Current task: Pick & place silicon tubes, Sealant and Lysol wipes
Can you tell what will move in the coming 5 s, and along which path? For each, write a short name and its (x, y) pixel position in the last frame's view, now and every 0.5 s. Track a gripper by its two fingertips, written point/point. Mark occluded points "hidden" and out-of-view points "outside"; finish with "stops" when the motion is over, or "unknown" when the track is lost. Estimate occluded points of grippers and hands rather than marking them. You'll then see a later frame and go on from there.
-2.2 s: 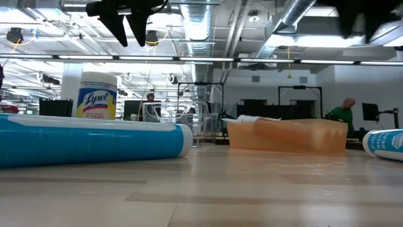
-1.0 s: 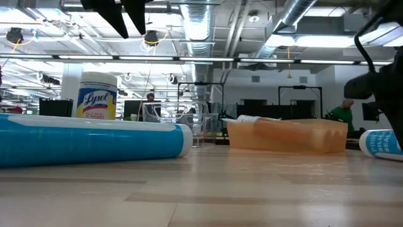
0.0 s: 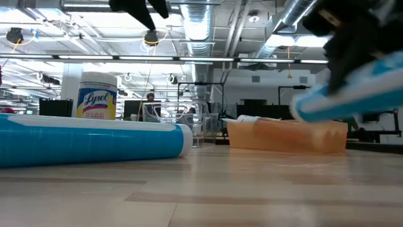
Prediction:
blue and white sealant tube: (362, 90) (261, 37) (237, 53) (230, 60) (223, 59) (215, 48) (213, 43) (215, 42) (216, 43) (212, 40) (198, 35)
robot's left gripper: (155, 29)/(166, 18) (182, 31)/(191, 17) (188, 54)/(196, 41) (189, 62)/(198, 50) (205, 37)/(211, 19) (212, 44)/(219, 27) (218, 46)/(224, 29) (220, 42)/(226, 24) (219, 44)/(226, 24) (219, 44)/(226, 15) (218, 45)/(225, 15)
robot's right gripper: (333, 100)/(362, 122) (229, 41)/(240, 62) (214, 44)/(222, 62) (215, 54)/(223, 70) (211, 45)/(217, 61) (208, 30)/(212, 48) (209, 34)/(213, 52) (208, 34)/(213, 52) (208, 35)/(213, 53) (208, 32)/(212, 51) (201, 25)/(205, 44)

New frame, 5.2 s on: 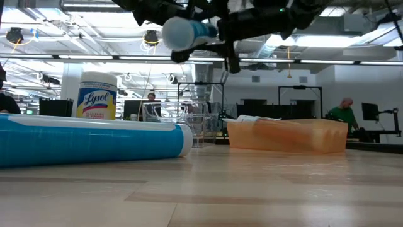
blue and white sealant tube: (192, 33) (190, 39) (189, 50) (189, 72) (188, 91) (185, 113) (184, 118) (185, 123) (192, 131) (196, 136) (196, 136)
robot's left gripper: (217, 46)/(225, 17) (213, 47)/(219, 27) (209, 56)/(216, 40) (198, 69)/(207, 58) (187, 82)/(195, 74) (188, 115)/(198, 108) (189, 116)/(199, 110) (189, 117)/(200, 111) (194, 96)/(205, 86) (149, 31)/(159, 19) (127, 77)/(141, 66)
robot's right gripper: (187, 26)/(191, 46) (184, 31)/(189, 51) (190, 30)/(197, 55) (226, 46)/(236, 68) (235, 43)/(244, 62) (237, 44)/(244, 60) (236, 44)/(243, 59) (236, 44)/(243, 59) (236, 44)/(243, 59) (237, 47)/(242, 61) (253, 61)/(259, 74)

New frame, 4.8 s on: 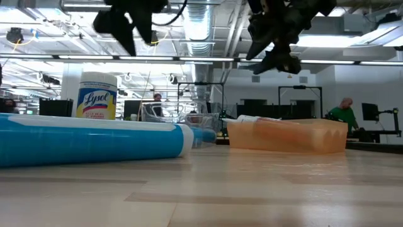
blue and white sealant tube: (93, 141) (93, 141) (93, 141) (93, 141) (94, 140) (105, 132) (145, 100) (186, 68) (179, 116) (173, 134) (172, 135)
robot's left gripper: (136, 56)/(148, 44) (113, 102)/(129, 95) (110, 112)/(126, 104) (112, 151)/(132, 154) (93, 170)/(114, 182) (122, 139)/(135, 143) (142, 54)/(156, 52) (187, 67)/(198, 64) (183, 115)/(195, 114) (180, 136)/(192, 136) (180, 128)/(197, 126)
robot's right gripper: (249, 60)/(255, 73) (257, 60)/(262, 72) stops

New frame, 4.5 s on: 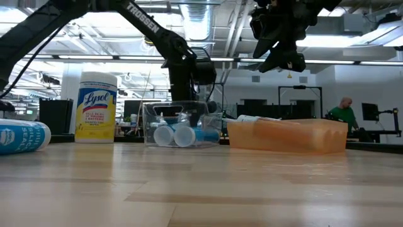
blue and white sealant tube: (173, 134) (172, 135) (172, 136) (171, 136) (170, 136) (170, 136) (170, 136) (168, 136) (166, 136) stops
blue and white sealant tube: (18, 137) (18, 137) (18, 137) (18, 137) (20, 137) (36, 129) (130, 70) (159, 74) (168, 97) (176, 120) (176, 122)
robot's left gripper: (180, 136)/(192, 136) (180, 128)/(197, 126) (135, 59)/(155, 59) (15, 71)/(52, 81) outside outside/(28, 155) (131, 78)/(151, 72) (179, 76)/(191, 70) (192, 108)/(203, 105) (180, 125)/(192, 124) (180, 126)/(198, 123)

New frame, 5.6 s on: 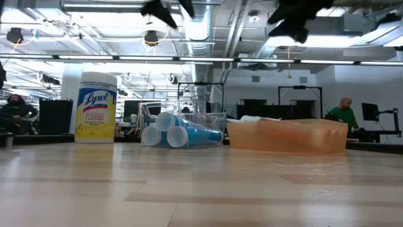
robot's left gripper: (179, 33)/(194, 23) (134, 29)/(148, 13) (119, 67)/(132, 50) (114, 64)/(123, 47) (105, 92)/(111, 75) (99, 73)/(103, 54) (101, 81)/(106, 63) stops
robot's right gripper: (265, 28)/(265, 39) (312, 22)/(310, 33) (340, 4)/(332, 19) outside/(344, 4) outside/(341, 9) outside/(341, 0) (330, 30)/(320, 42) (332, 47)/(321, 59) stops

